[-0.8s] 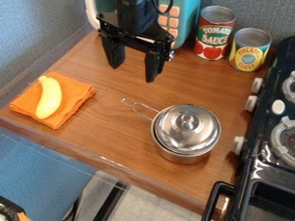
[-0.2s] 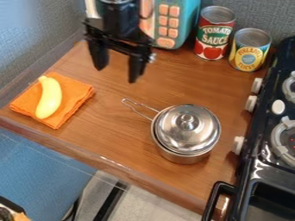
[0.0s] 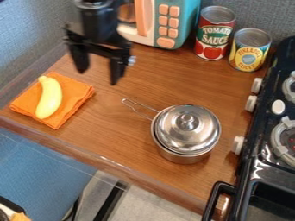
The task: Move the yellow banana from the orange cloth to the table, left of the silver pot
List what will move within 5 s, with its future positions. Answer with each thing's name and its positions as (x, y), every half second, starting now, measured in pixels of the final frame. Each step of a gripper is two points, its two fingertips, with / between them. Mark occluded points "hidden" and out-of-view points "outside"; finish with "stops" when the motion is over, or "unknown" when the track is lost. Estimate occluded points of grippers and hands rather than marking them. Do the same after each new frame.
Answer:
yellow banana: (50, 98) (50, 98) (50, 98) (49, 99) (47, 100) (46, 101) (46, 101) (43, 99) (40, 97) (46, 87) (70, 100)
black robot gripper: (82, 72)/(114, 84) (44, 82)/(77, 87) (35, 86)/(68, 89) (38, 88)/(62, 90) (40, 89)/(55, 90) (41, 90)/(50, 91) (36, 90)/(51, 91) (29, 100)/(58, 102) (29, 98)/(57, 101) (37, 85)/(63, 92) (62, 97)/(87, 106)

